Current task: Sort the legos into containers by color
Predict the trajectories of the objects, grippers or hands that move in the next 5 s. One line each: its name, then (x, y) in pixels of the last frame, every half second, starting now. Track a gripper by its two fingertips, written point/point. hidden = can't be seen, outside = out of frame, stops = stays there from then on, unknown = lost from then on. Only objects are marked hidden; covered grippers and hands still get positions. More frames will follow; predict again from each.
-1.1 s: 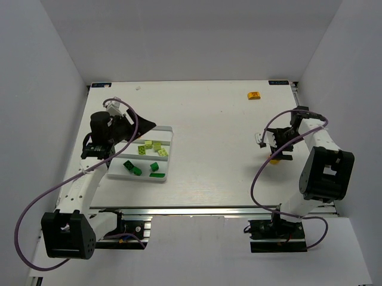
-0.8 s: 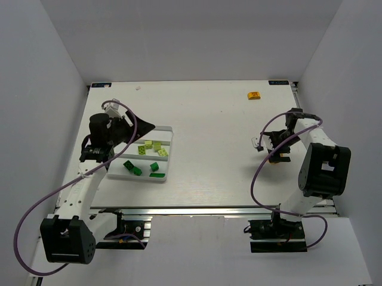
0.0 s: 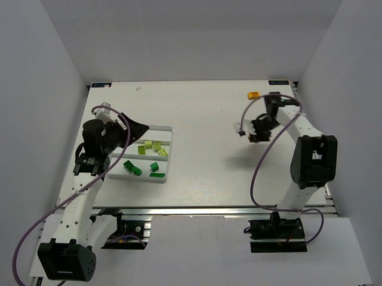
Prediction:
rounded orange lego: hidden (164, 123) (144, 130) stops
rectangular orange lego: (254, 95) (254, 95) (254, 95) (254, 95) (254, 95) (254, 95) (254, 95) (254, 95) (254, 96) (254, 111) (253, 117)
robot's left gripper: (138, 133)/(147, 126) (125, 132)/(135, 125) (122, 139)/(133, 130) (120, 138)/(132, 130) (127, 139)/(137, 131) (132, 137)/(141, 129) stops
robot's right gripper: (255, 143)/(252, 134) (161, 130)/(163, 122) (143, 135)/(145, 128) (141, 140)/(146, 127) (193, 84)/(196, 82) (244, 99)/(257, 91) (259, 95)/(265, 87) (258, 88)/(259, 86) (254, 93)/(256, 91) (253, 108)/(254, 107) (248, 109)/(252, 102)

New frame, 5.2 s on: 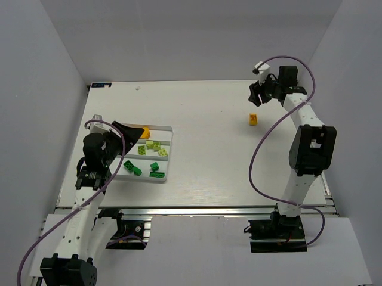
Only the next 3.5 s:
rectangular orange lego: (253, 119) (253, 119) (252, 119) (228, 126) (175, 132) (163, 126) (161, 132) (159, 136)
robot's left gripper: (135, 138)/(143, 129) (135, 139)/(143, 131) (134, 142)/(142, 133) (132, 144)/(141, 135) (126, 145)/(135, 137) (123, 150)/(132, 141) (122, 151)/(131, 141) (128, 140)/(140, 134)
robot's right gripper: (249, 100)/(258, 93) (246, 115)/(260, 112) (247, 121)/(258, 120) (231, 126)/(235, 123) (175, 138)/(174, 132) (162, 130)/(163, 124) (159, 133)/(162, 118) (184, 115)/(195, 101)

